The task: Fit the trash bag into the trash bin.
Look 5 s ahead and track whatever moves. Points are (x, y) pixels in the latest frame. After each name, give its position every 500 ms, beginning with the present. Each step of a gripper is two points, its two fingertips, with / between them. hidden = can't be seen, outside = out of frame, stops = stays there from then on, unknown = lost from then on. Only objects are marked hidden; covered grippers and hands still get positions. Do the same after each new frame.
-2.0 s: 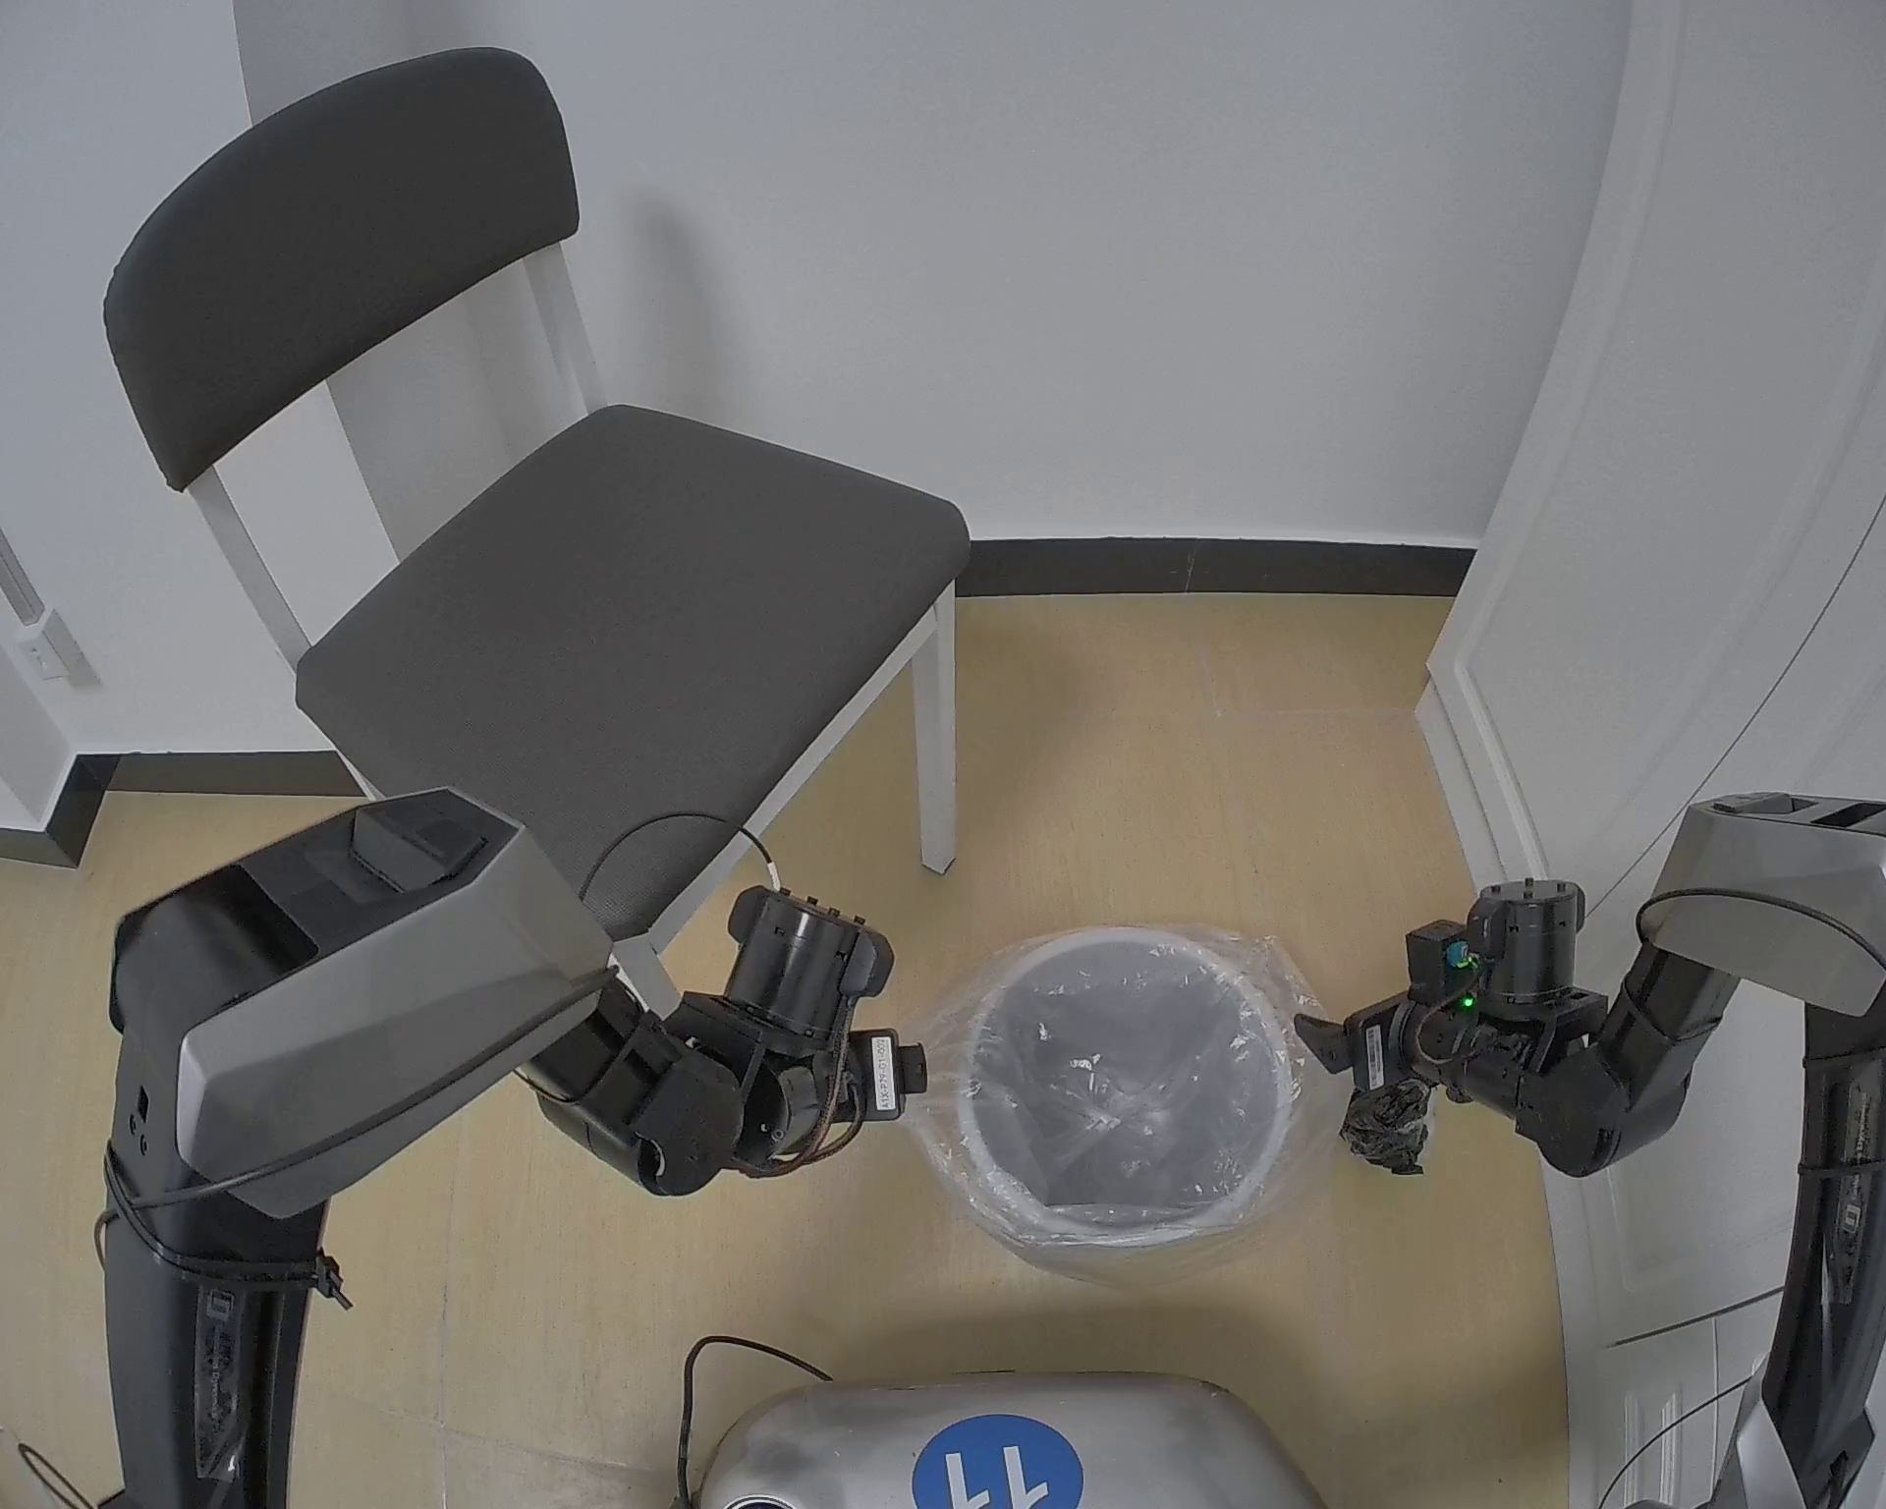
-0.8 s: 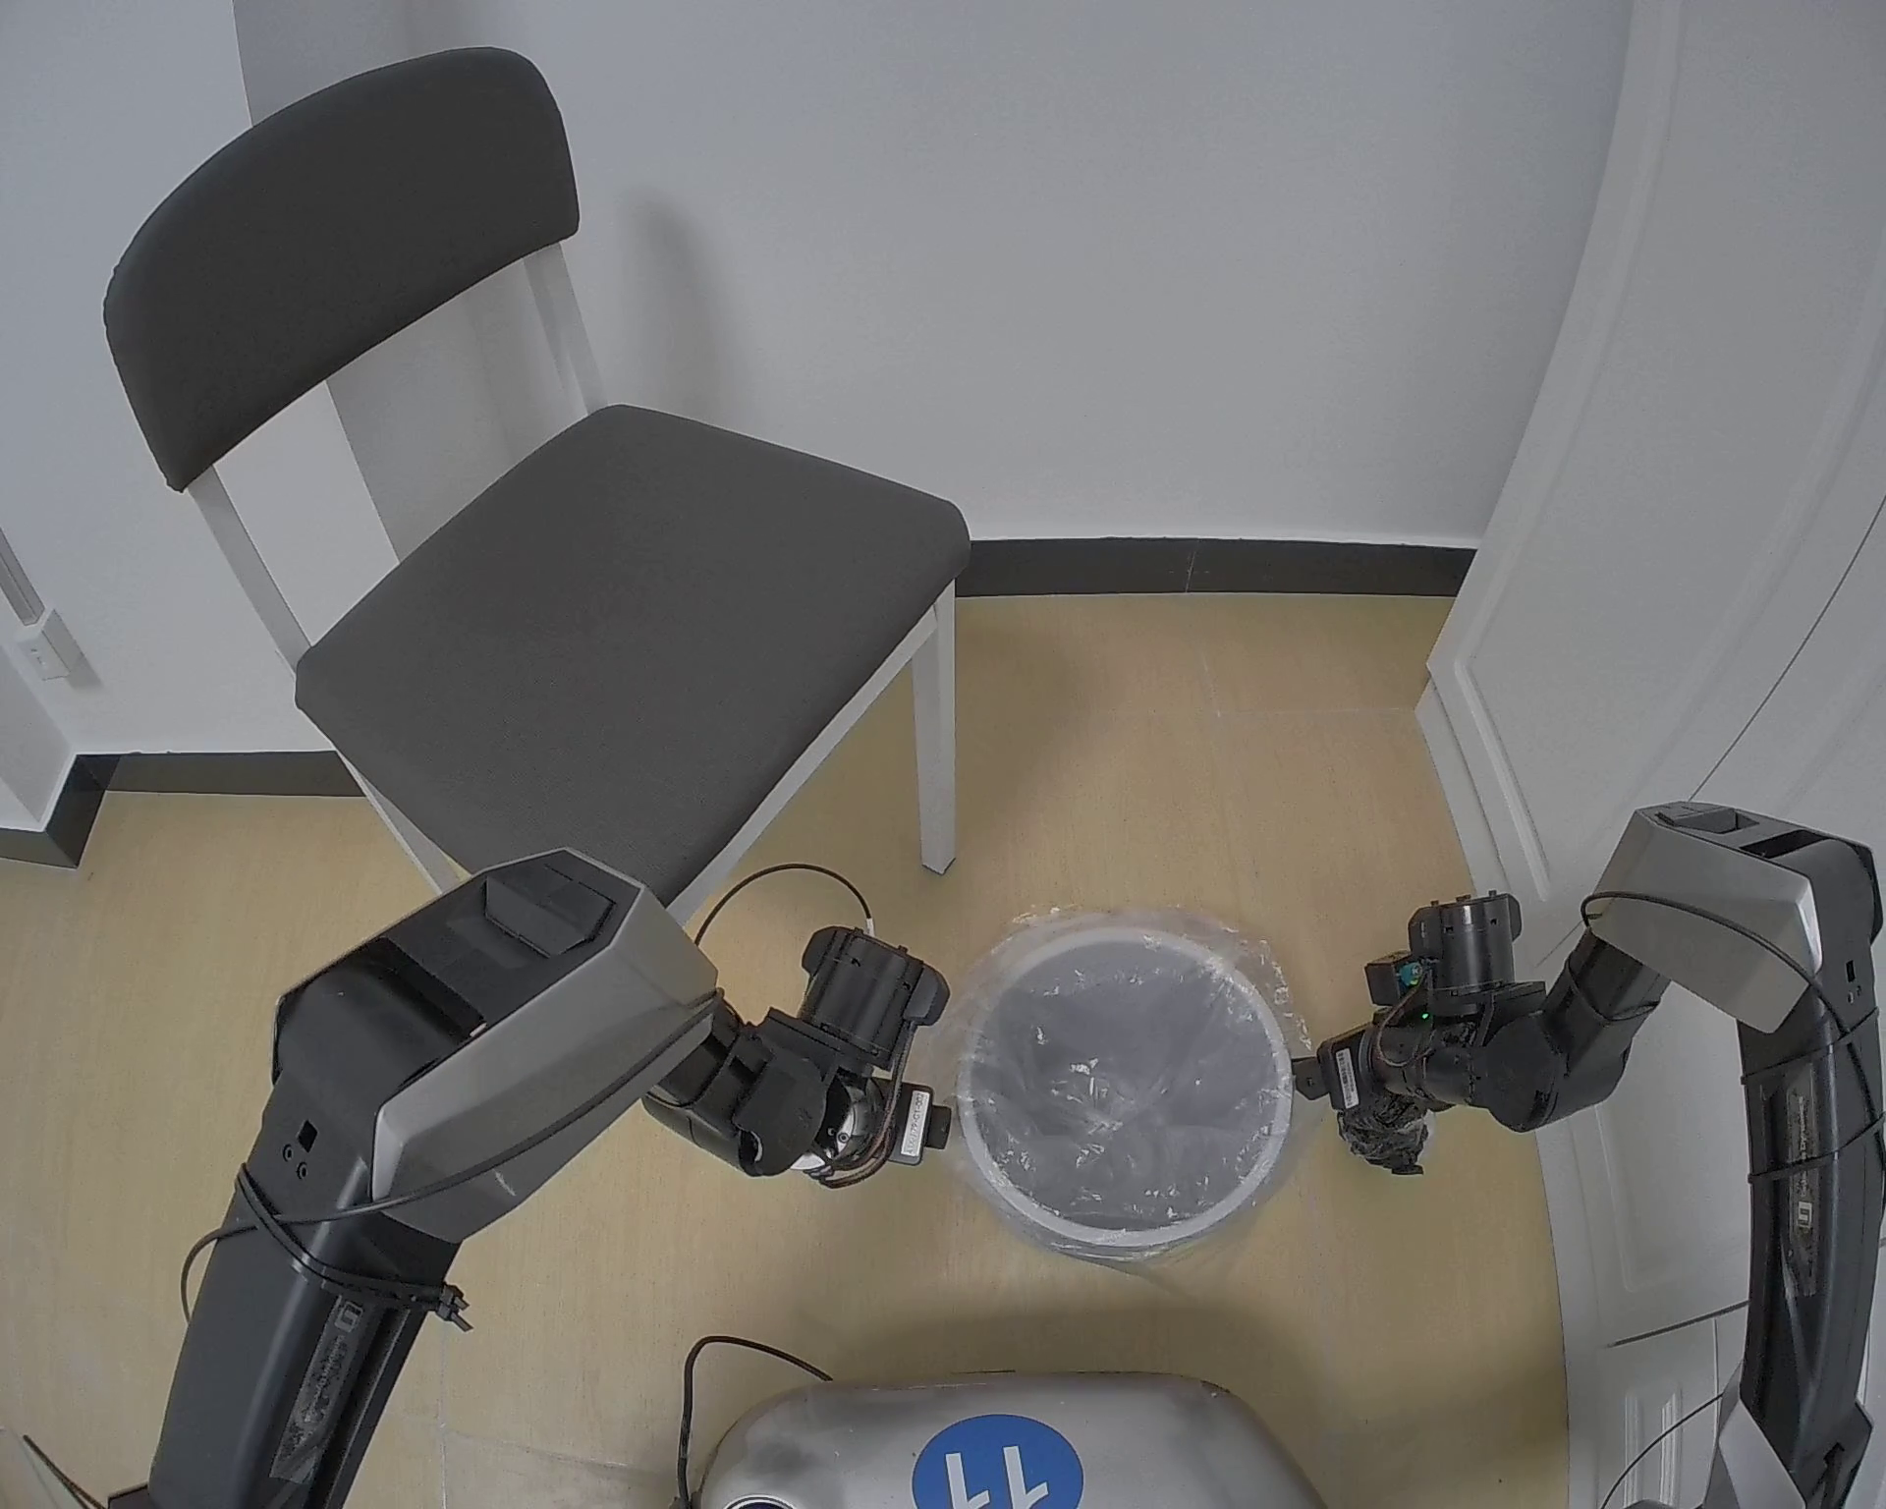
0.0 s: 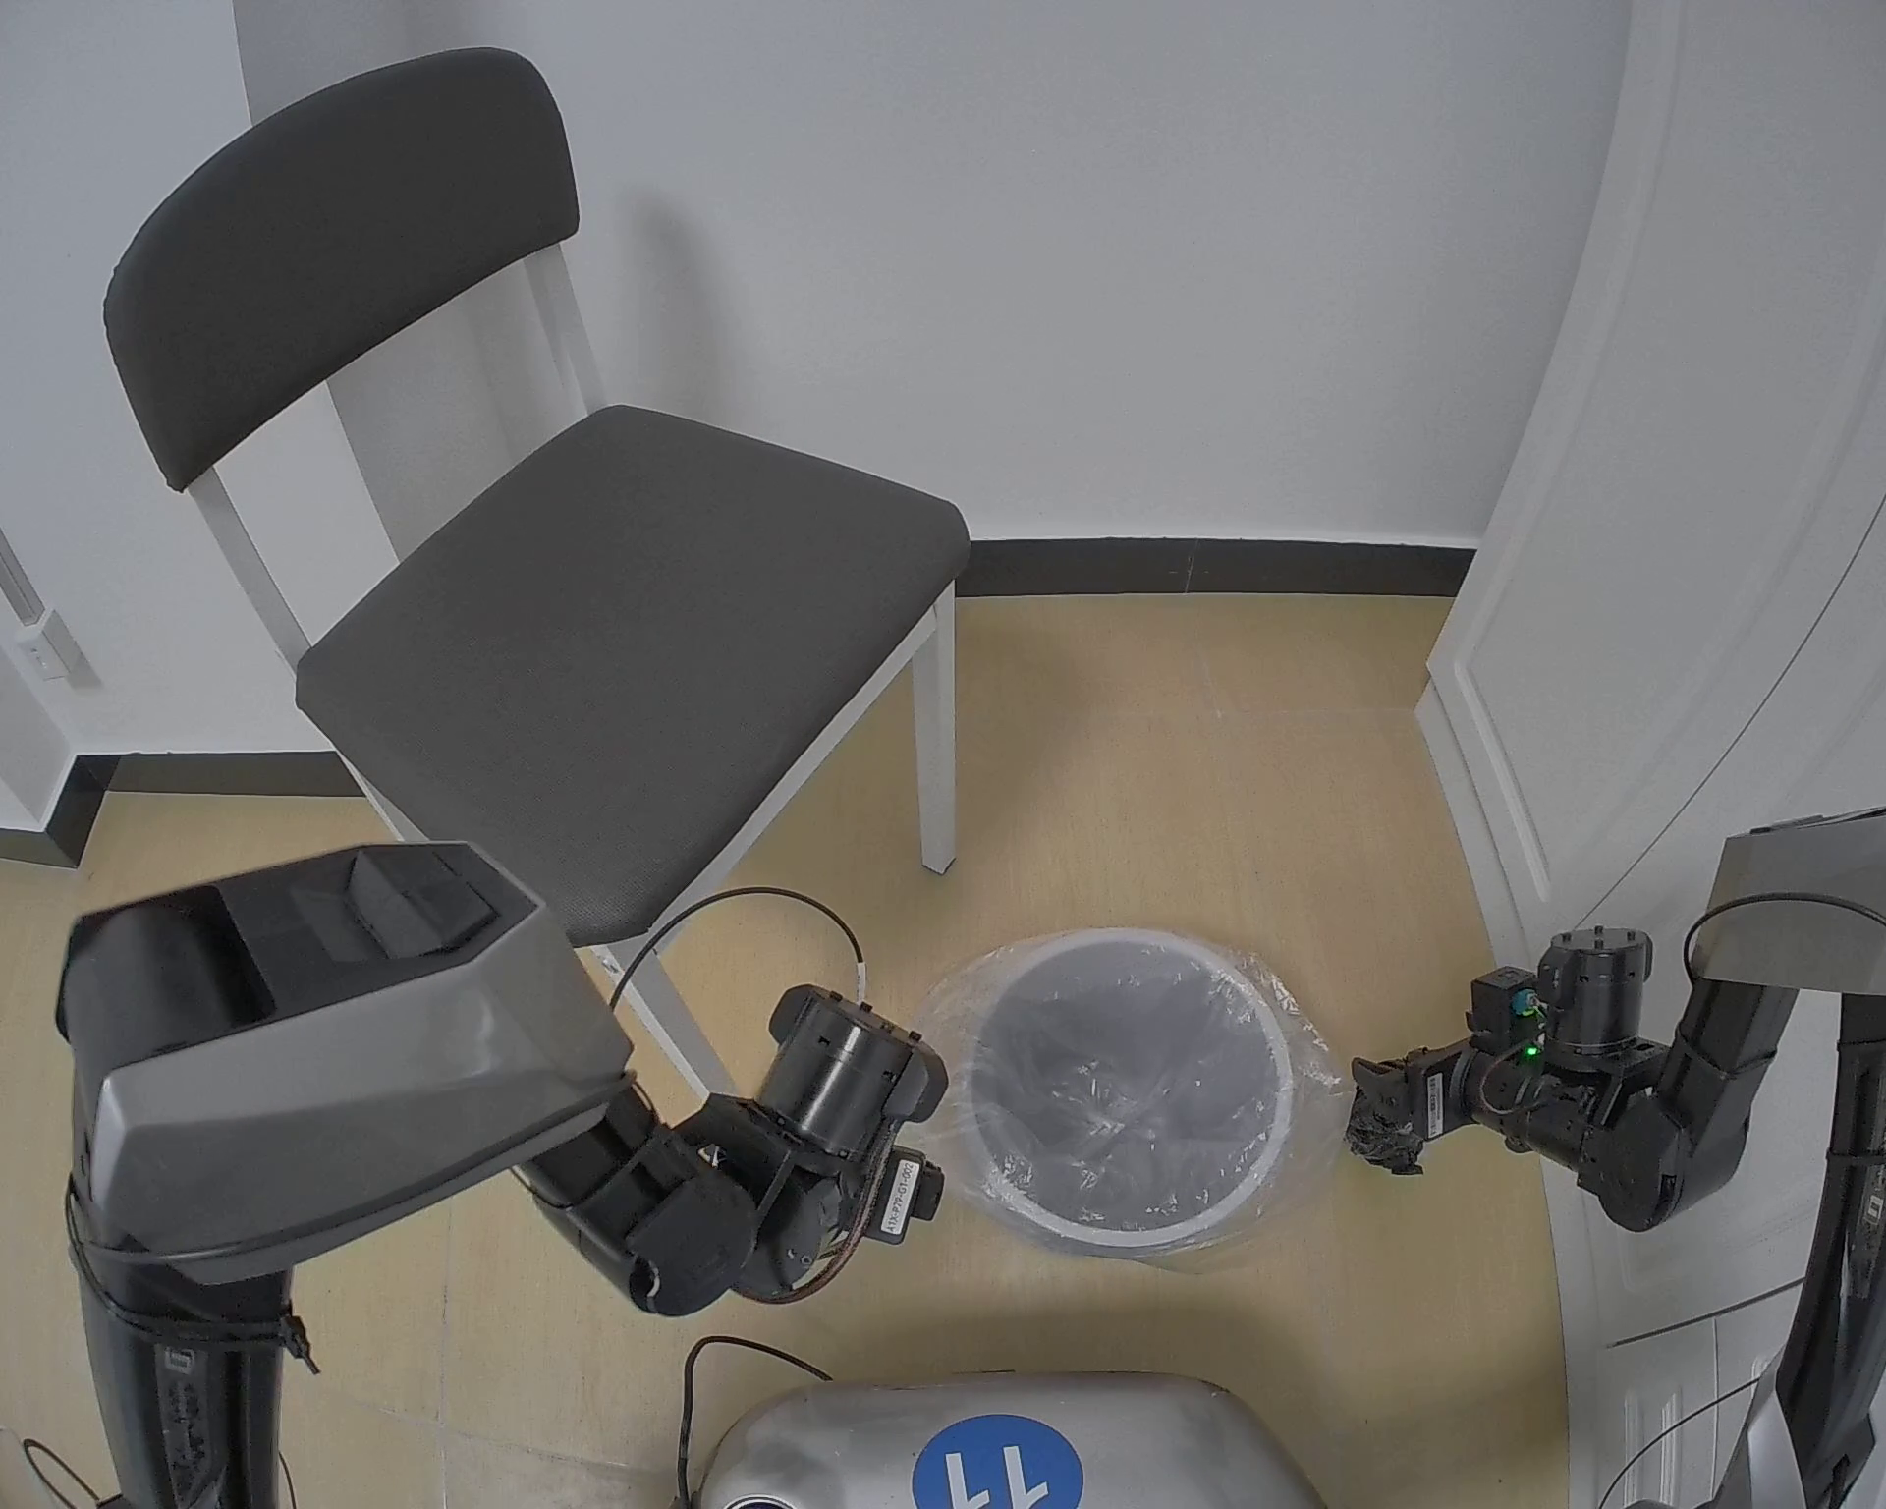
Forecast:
clear plastic trash bag: (1129, 1093) (1120, 1093) (1115, 1065) (1110, 1037) (1108, 1026) stops
gray trash bin with white rim: (1123, 1091) (1123, 1091) (1119, 1061) (1115, 1032) (1114, 1020) stops
crumpled black plastic bag: (1394, 1114) (1394, 1114) (1388, 1090) (1382, 1065) (1379, 1055) (1379, 1055) (1379, 1055) (1379, 1055) hidden (1379, 1055) (1379, 1055)
robot's left gripper: (767, 1127)/(916, 1170) (765, 1048)/(924, 1127) (779, 1087)/(922, 1215) (750, 1060)/(901, 1178) (737, 1018)/(890, 1128) (741, 1000)/(895, 1108) (739, 1001)/(893, 1109) (731, 999)/(885, 1106) (722, 988)/(876, 1092) stops
robot's right gripper: (1361, 1065)/(1469, 1020) (1385, 1089)/(1497, 1036) (1419, 1082)/(1531, 1033) (1436, 1055)/(1545, 1014) (1424, 1033)/(1525, 1024) (1318, 1066)/(1422, 1045) (1278, 1159)/(1360, 1079) (1229, 1155)/(1299, 1065) (1249, 1093)/(1253, 1088) (1277, 1061)/(1281, 1056) (1318, 1060)/(1332, 1038)

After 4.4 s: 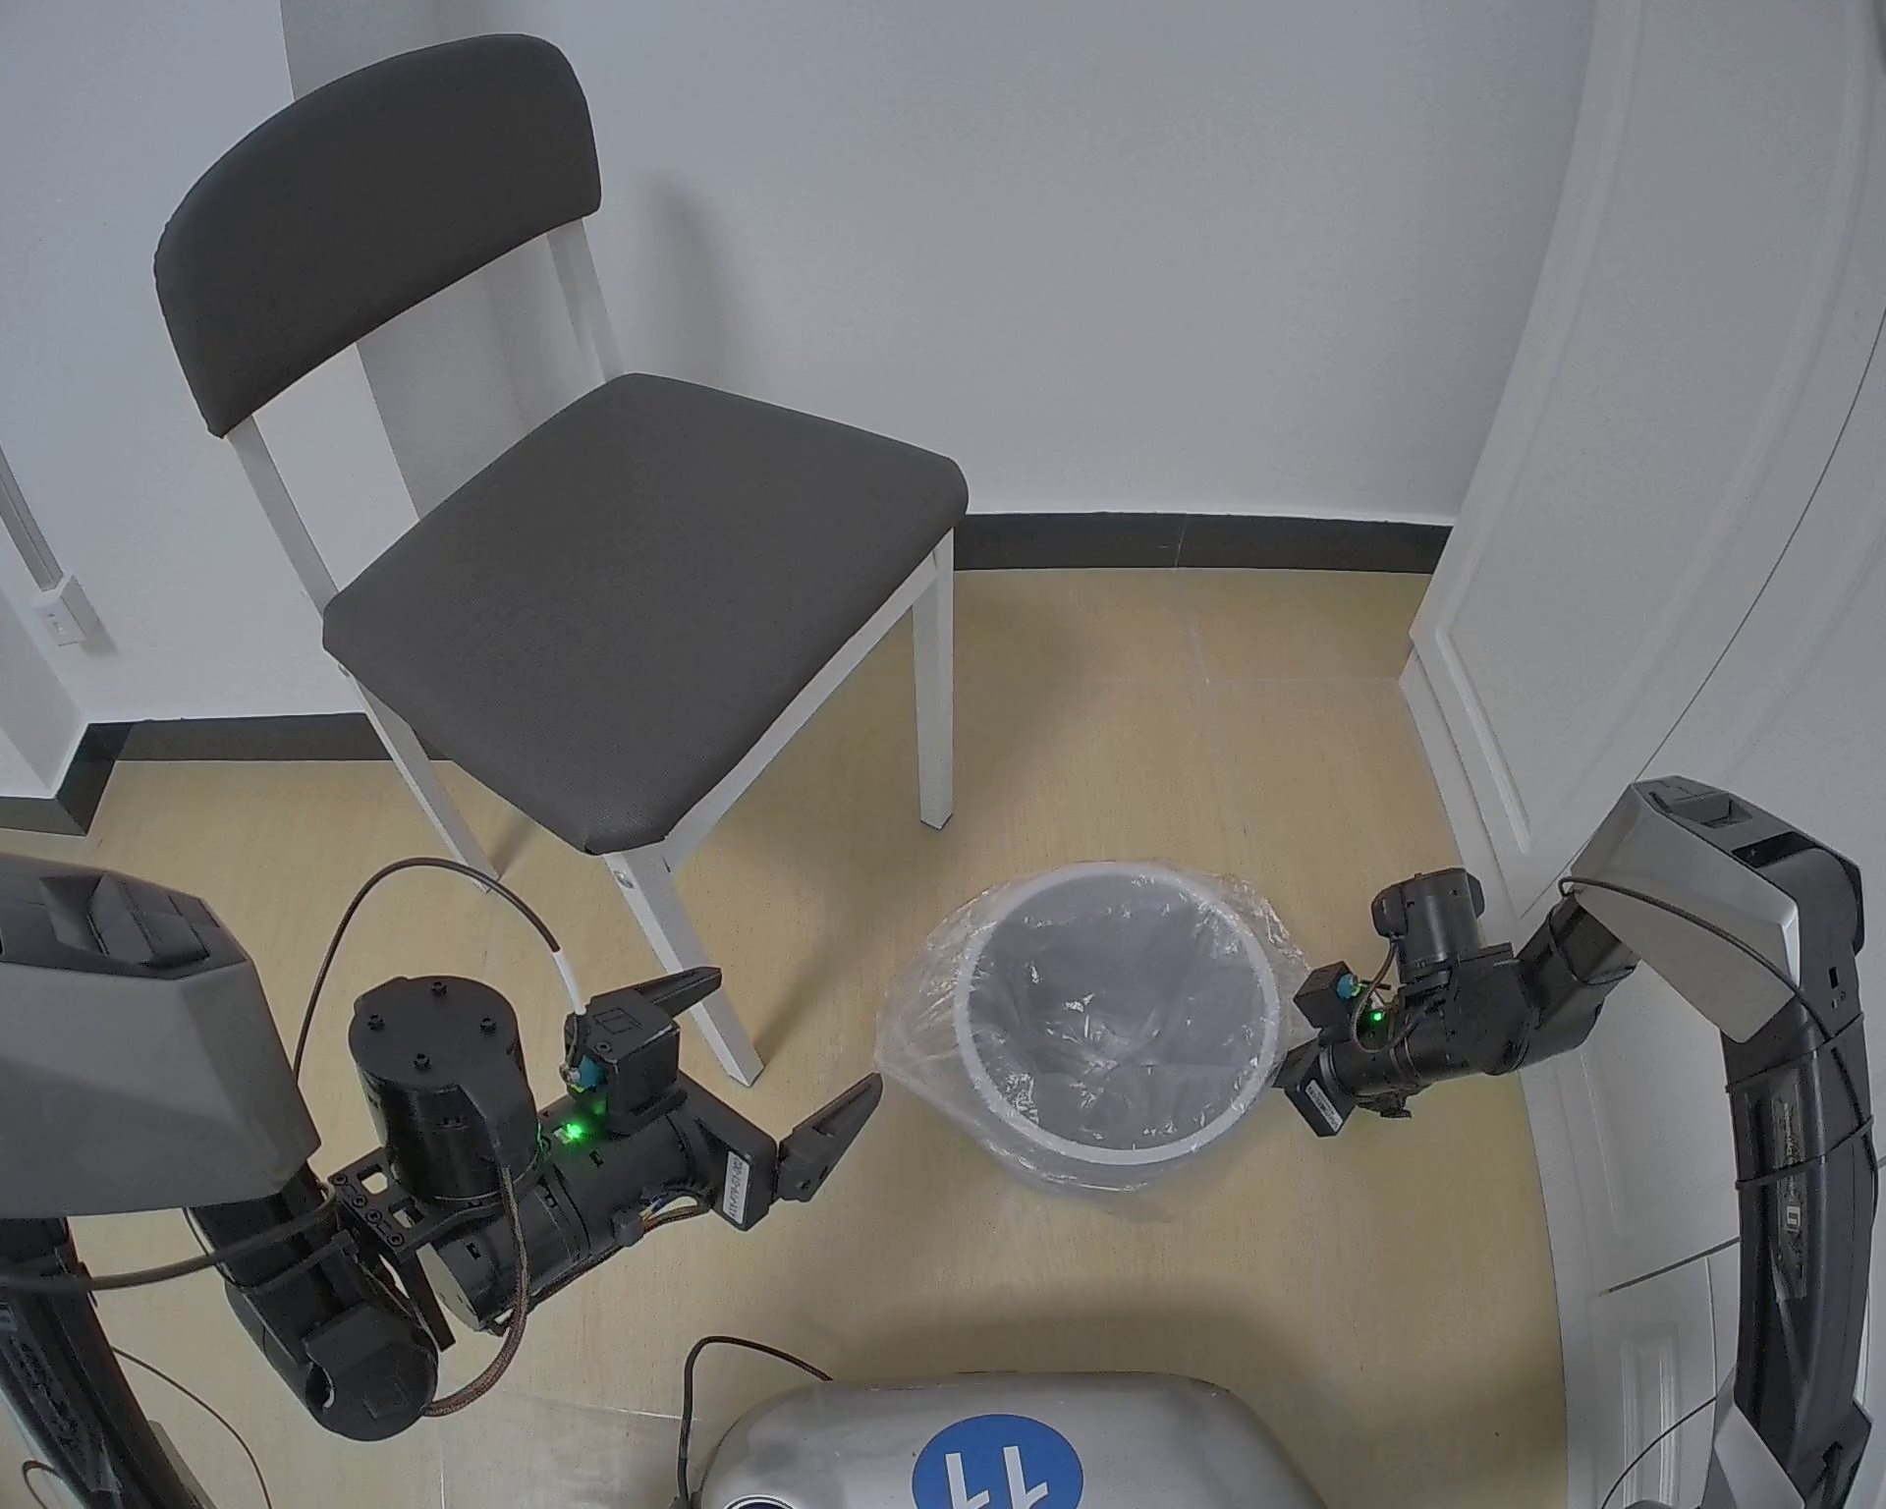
robot's right gripper: (1266, 1078)/(1269, 1074) (1321, 1046)/(1325, 1040) (1252, 1117)/(1305, 1020) (1244, 1057)/(1247, 1051) (1255, 1020)/(1257, 1015) (1240, 1048)/(1262, 1013) (1272, 1089)/(1327, 1002) (1348, 1050)/(1419, 967) (1356, 976)/(1444, 955) (1356, 982)/(1449, 993) (1353, 1030)/(1446, 1044)

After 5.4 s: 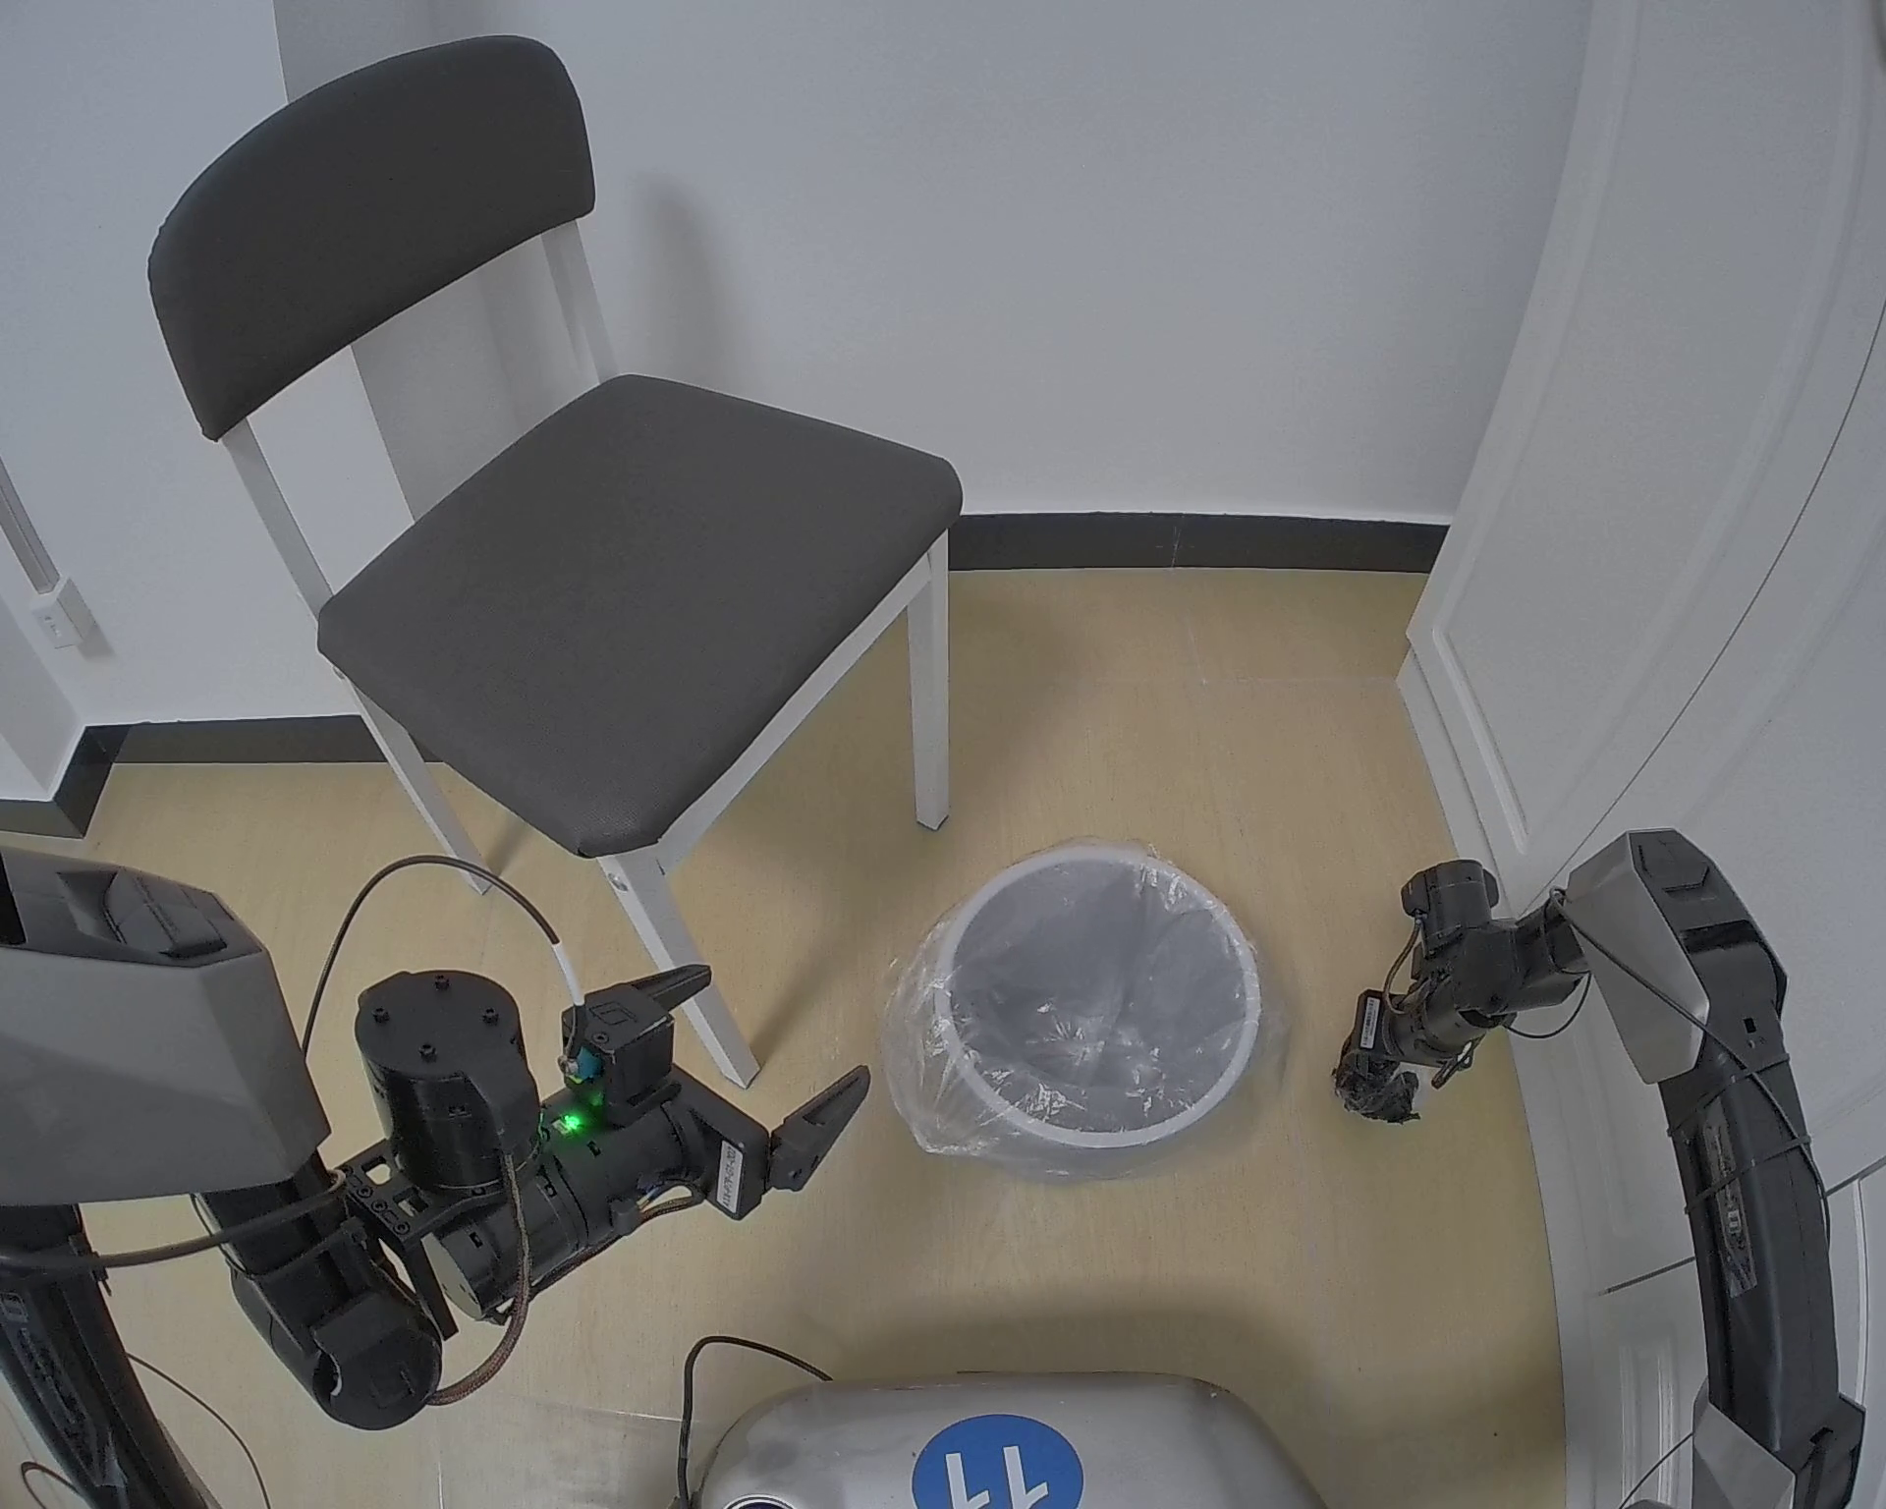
crumpled black plastic bag: (1376, 1064) (1279, 1030) (1182, 995) (1084, 961) (1057, 1012) (1073, 1017) (1068, 1039) (1058, 1051) (1047, 1063) (1036, 1071) (1027, 1074)
robot's left gripper: (706, 983)/(857, 1079) (708, 983)/(860, 1080) (703, 970)/(858, 1069) (696, 959)/(853, 1060) (696, 958)/(854, 1059) (703, 969)/(859, 1070) (705, 973)/(861, 1075) (710, 983)/(863, 1084) (710, 983)/(863, 1084) (710, 980)/(864, 1081) (619, 866)/(787, 945)
robot's right gripper: (1379, 1053)/(1385, 1054) (1397, 973)/(1403, 975) (1302, 777)/(1308, 778) (1104, 949)/(1112, 948) (1064, 986)/(1071, 988) (1096, 983)/(1102, 986) (1082, 1034)/(1088, 1035) (1078, 1024)/(1084, 1027) (1020, 966)/(1118, 1011) (1036, 939)/(1146, 966) (1224, 874)/(1365, 832)

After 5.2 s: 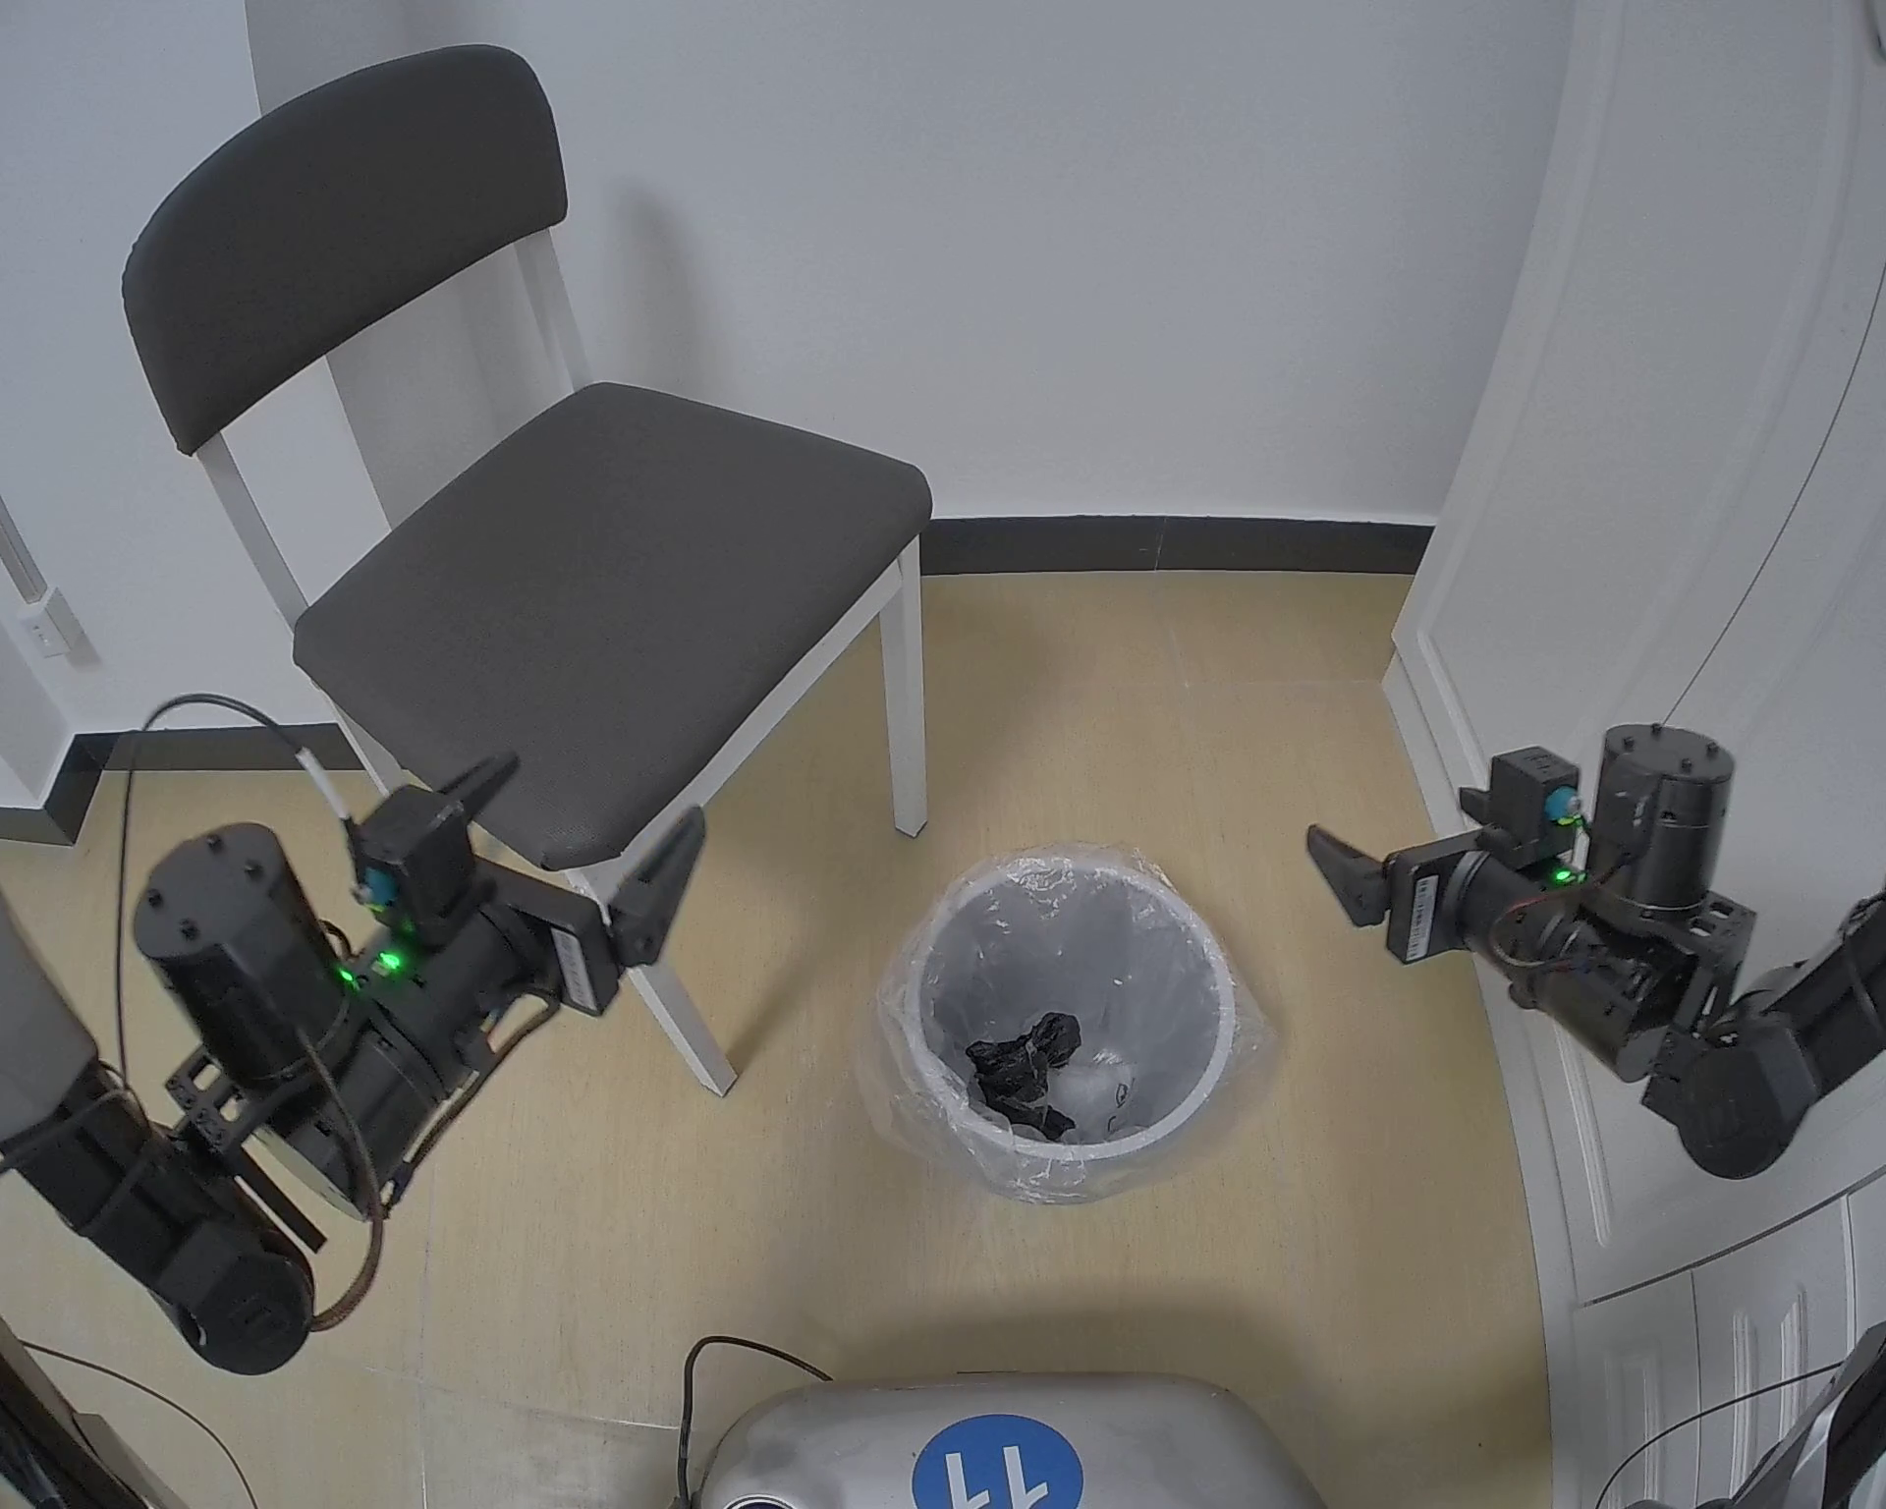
robot's left gripper: (510, 765)/(688, 820) (204, 672)/(366, 675) (62, 726)/(209, 731) outside/(84, 1007) outside outside outside/(8, 1235) outside/(109, 1255) (68, 1253)/(197, 1315) (83, 1266)/(218, 1334) (83, 1266)/(218, 1334)
robot's right gripper: (1320, 835)/(1463, 798) (1561, 635)/(1691, 652) (1773, 540)/(1875, 593) outside outside outside outside (1877, 1173)/outside (1781, 1259)/outside (1752, 1289)/(1860, 1204) (1750, 1291)/(1856, 1214)

